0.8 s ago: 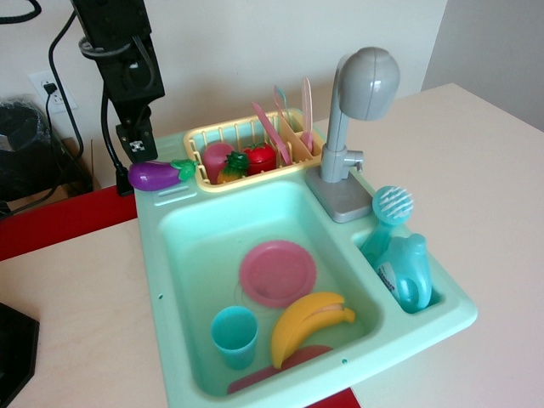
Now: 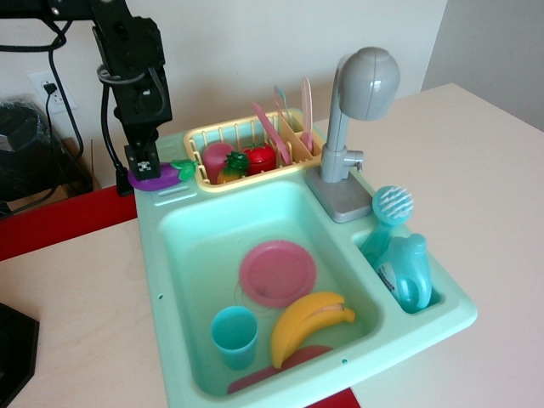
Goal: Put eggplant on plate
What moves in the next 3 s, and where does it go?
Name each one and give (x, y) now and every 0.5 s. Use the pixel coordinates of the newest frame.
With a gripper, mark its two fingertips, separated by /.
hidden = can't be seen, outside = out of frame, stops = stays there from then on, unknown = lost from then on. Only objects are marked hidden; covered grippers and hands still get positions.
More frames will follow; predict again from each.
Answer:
purple toy eggplant: (160, 175) (162, 178) (177, 188) (212, 210) (246, 232) (263, 262) (272, 277)
black robot gripper: (149, 178)/(139, 161) (157, 193)/(147, 170) (176, 211)/(166, 185) (209, 234)/(202, 209) (243, 257)/(238, 233) (263, 289)/(258, 263) (263, 297)/(256, 275)

